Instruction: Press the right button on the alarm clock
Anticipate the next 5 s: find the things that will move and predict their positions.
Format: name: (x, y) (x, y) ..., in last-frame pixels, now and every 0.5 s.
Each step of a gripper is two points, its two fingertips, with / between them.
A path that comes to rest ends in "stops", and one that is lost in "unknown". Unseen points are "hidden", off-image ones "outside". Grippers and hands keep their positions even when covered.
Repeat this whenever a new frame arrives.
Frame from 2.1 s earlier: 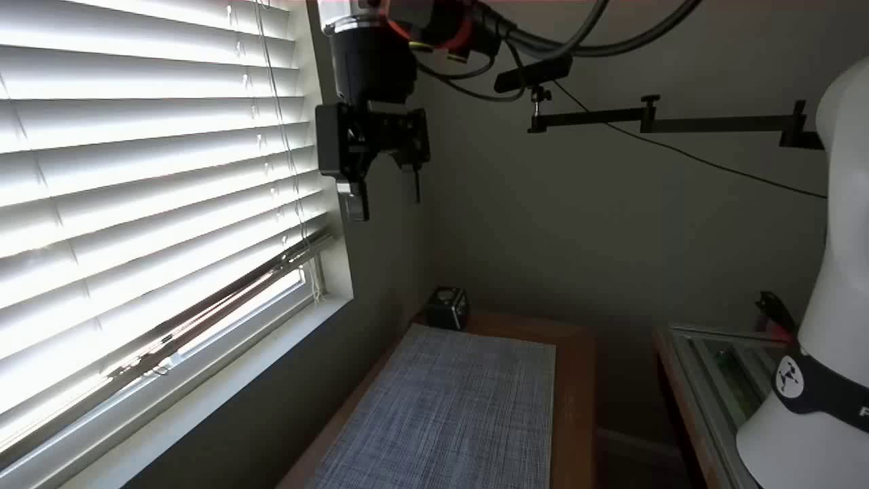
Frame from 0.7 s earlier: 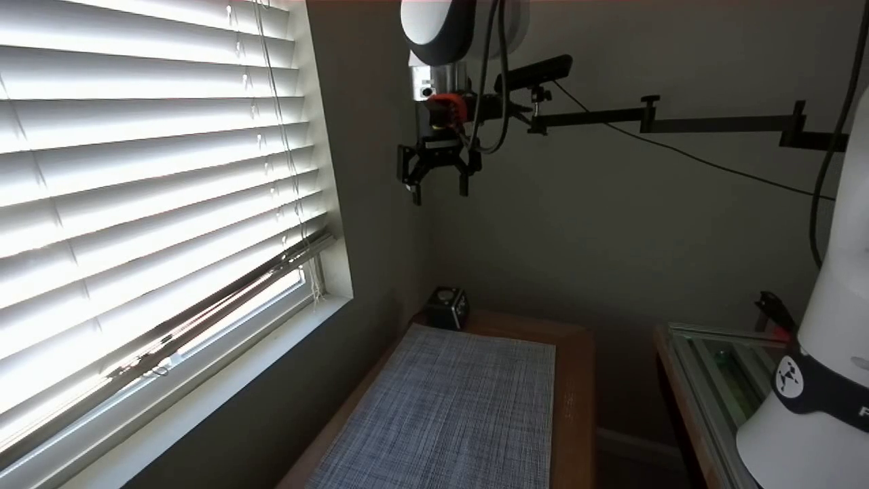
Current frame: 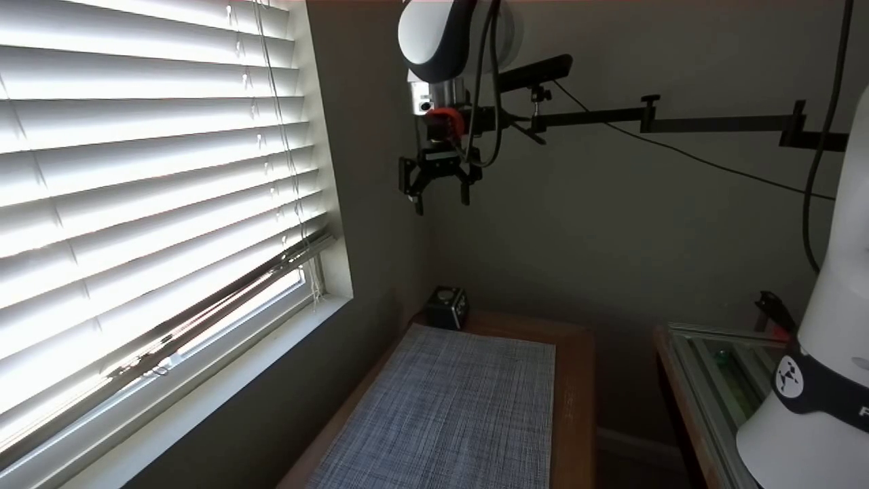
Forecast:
gripper: (464, 204)/(422, 213) (468, 229)/(431, 242) (465, 243)/(440, 254) (466, 254)/(460, 257) (466, 267)/(466, 267) (462, 272)/(462, 272) (459, 275)/(459, 275) (455, 278)/(455, 278) (455, 279)/(454, 279) stops

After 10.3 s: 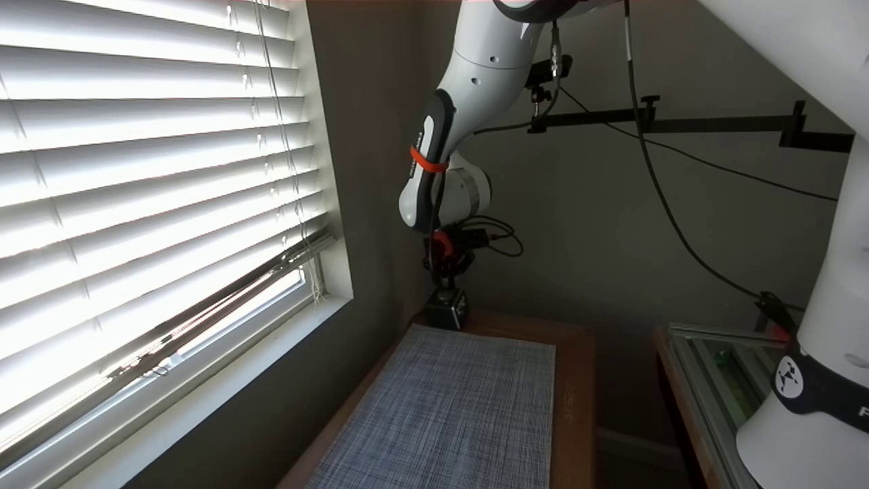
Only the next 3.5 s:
gripper: (452, 287)/(452, 287) (452, 287)/(452, 287) (452, 287)/(452, 287) (449, 282)/(449, 282) (450, 272)/(443, 273) (458, 252)/(433, 257) (462, 221)/(428, 232) (471, 195)/(439, 210)

